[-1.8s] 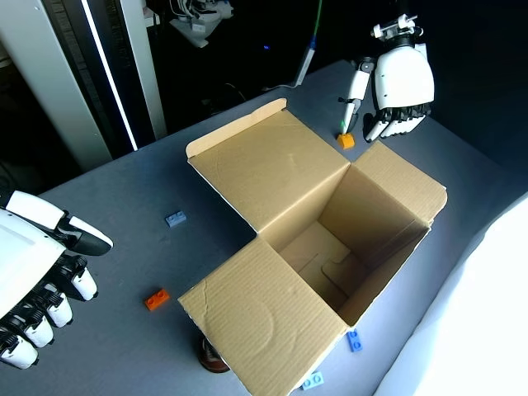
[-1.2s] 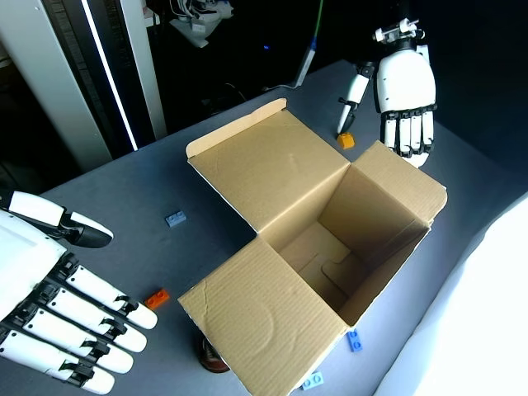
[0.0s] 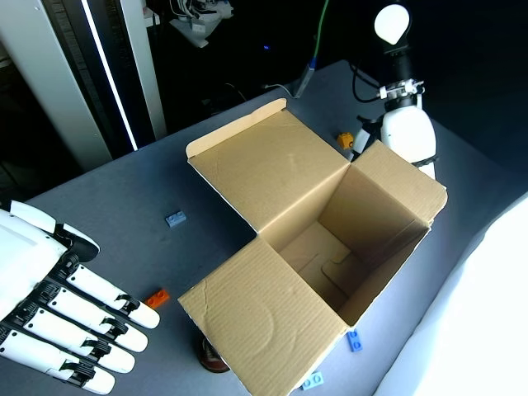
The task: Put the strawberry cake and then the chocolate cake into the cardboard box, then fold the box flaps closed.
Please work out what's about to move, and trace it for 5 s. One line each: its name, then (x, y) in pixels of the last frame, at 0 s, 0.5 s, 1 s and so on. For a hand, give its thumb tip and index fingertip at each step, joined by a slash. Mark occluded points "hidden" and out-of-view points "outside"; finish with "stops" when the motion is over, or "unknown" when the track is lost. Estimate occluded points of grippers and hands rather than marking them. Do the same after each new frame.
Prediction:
strawberry cake: hidden hidden hidden hidden hidden hidden hidden (368, 132) (367, 110) (356, 96) (346, 96)
right robot hand: (350, 172)/(400, 199) (342, 177)/(388, 210) (346, 183)/(388, 213) (349, 188)/(387, 215) (350, 186)/(383, 210) (351, 174)/(382, 198) (352, 150)/(382, 174) (354, 123)/(380, 148) (353, 103)/(371, 131) (342, 90)/(356, 117) (335, 89)/(346, 117)

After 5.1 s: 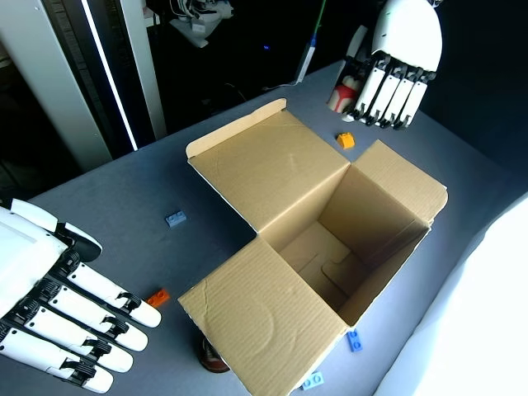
strawberry cake: (345, 97) (331, 107) (336, 127) (335, 143) (331, 156) (338, 166) (344, 186) (353, 199) (316, 254) (292, 272) (311, 276)
left robot hand: (101, 249)/(158, 320) (100, 252)/(158, 321) (102, 251)/(161, 320) (103, 250)/(162, 319) (104, 250)/(162, 319) (106, 248)/(165, 317) (110, 246)/(167, 315) (109, 247)/(166, 316) (109, 246)/(165, 316) (108, 248)/(163, 319) (110, 256)/(165, 332)
right robot hand: (333, 89)/(345, 118) (322, 99)/(330, 130) (325, 117)/(336, 149) (325, 131)/(337, 164) (322, 142)/(333, 177) (328, 153)/(340, 189) (333, 170)/(345, 208) (344, 175)/(359, 220) (327, 183)/(364, 249) (329, 175)/(385, 247) (360, 163)/(426, 231)

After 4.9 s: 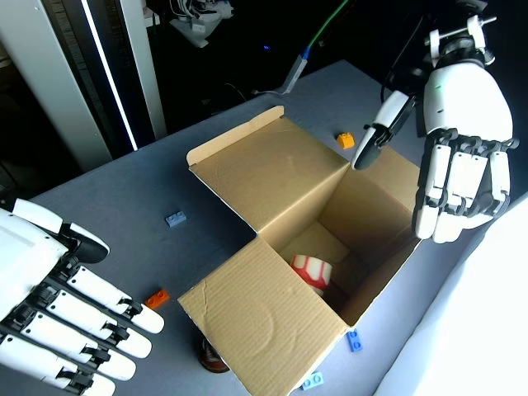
left robot hand: (108, 251)/(162, 327) (119, 278)/(177, 354) (131, 306)/(192, 381) (170, 308)/(223, 372) (198, 312)/(247, 369) (210, 317)/(257, 372) (215, 323)/(259, 374) (214, 328)/(246, 371) (214, 331)/(237, 370) stops
right robot hand: (356, 167)/(422, 237) (374, 146)/(440, 206) (392, 125)/(458, 176) (379, 124)/(436, 172) (368, 129)/(427, 172) (356, 125)/(414, 166) (351, 123)/(408, 163) (355, 118)/(408, 162) (353, 118)/(408, 162) (350, 114)/(403, 159) (347, 111)/(399, 156)

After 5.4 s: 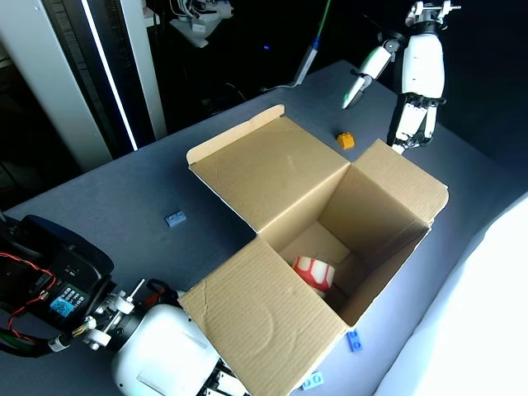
chocolate cake: hidden hidden (190, 362) (184, 373) (179, 384) hidden hidden hidden hidden hidden hidden
left robot hand: (214, 332)/(233, 370) (204, 336)/(228, 380) (195, 341)/(223, 389) (191, 349)/(217, 392) (187, 357)/(212, 394) (254, 298)/(299, 340) (311, 236)/(359, 275) (331, 210)/(372, 243) (339, 204)/(376, 233) (340, 203)/(385, 232) (331, 187)/(417, 231)
right robot hand: (344, 108)/(395, 153) (341, 106)/(392, 151) (339, 105)/(390, 150) (342, 108)/(392, 152) (346, 112)/(394, 154) (349, 114)/(399, 158) (352, 118)/(404, 161) (354, 120)/(408, 163) stops

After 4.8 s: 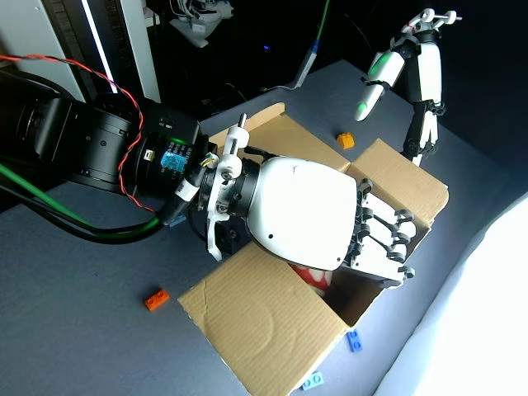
strawberry cake: (312, 276) (323, 287) hidden (323, 287) (323, 287) (323, 287) (323, 287) (323, 287) (323, 287) (323, 287) hidden
cardboard box: (314, 247) (314, 247) (314, 247) (309, 248) (306, 248) (305, 248) (305, 248) (305, 248) (306, 248) (309, 240) (314, 230)
left robot hand: (337, 190)/(408, 224) (323, 182)/(429, 242) (301, 189)/(398, 266) (243, 245)/(305, 356) (198, 289)/(242, 394) (171, 313)/(206, 394) (163, 312)/(195, 390) (194, 296)/(223, 369) (224, 285)/(271, 386) (251, 261)/(310, 370) (287, 234)/(345, 309)
right robot hand: (357, 120)/(412, 166) (355, 118)/(408, 163) (359, 108)/(414, 161) (347, 97)/(397, 173) (335, 87)/(374, 181) (322, 97)/(349, 193) (301, 119)/(327, 207) (298, 119)/(326, 208) (314, 110)/(344, 205) (366, 98)/(397, 191) (389, 92)/(408, 171)

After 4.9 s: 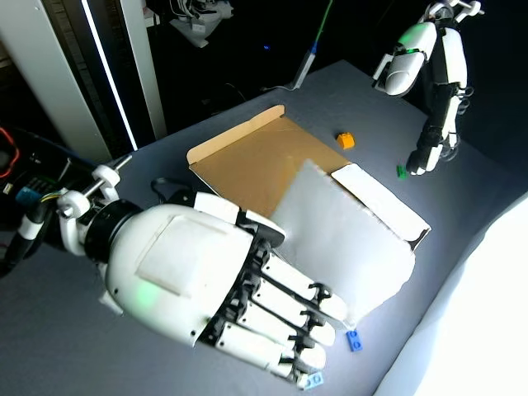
cardboard box: (314, 230) (314, 229) (314, 229) (314, 229) (314, 229) (314, 229) (314, 220) (324, 227) (335, 236) (341, 240) (342, 248)
left robot hand: (285, 237)/(345, 314) (309, 207)/(350, 267) (307, 200)/(349, 262) (305, 192)/(349, 257) (304, 187)/(351, 255) (255, 242)/(299, 341) (210, 270)/(252, 391) (204, 275)/(245, 394) (202, 277)/(242, 394) (206, 271)/(245, 394) (205, 271)/(244, 394)
right robot hand: (393, 92)/(412, 172) (353, 95)/(370, 160) (334, 93)/(352, 155) (315, 92)/(335, 150) (300, 91)/(323, 147) (295, 86)/(318, 144) (303, 72)/(328, 138) (317, 67)/(338, 143) (332, 62)/(347, 149) (344, 59)/(362, 155) (343, 84)/(373, 171)

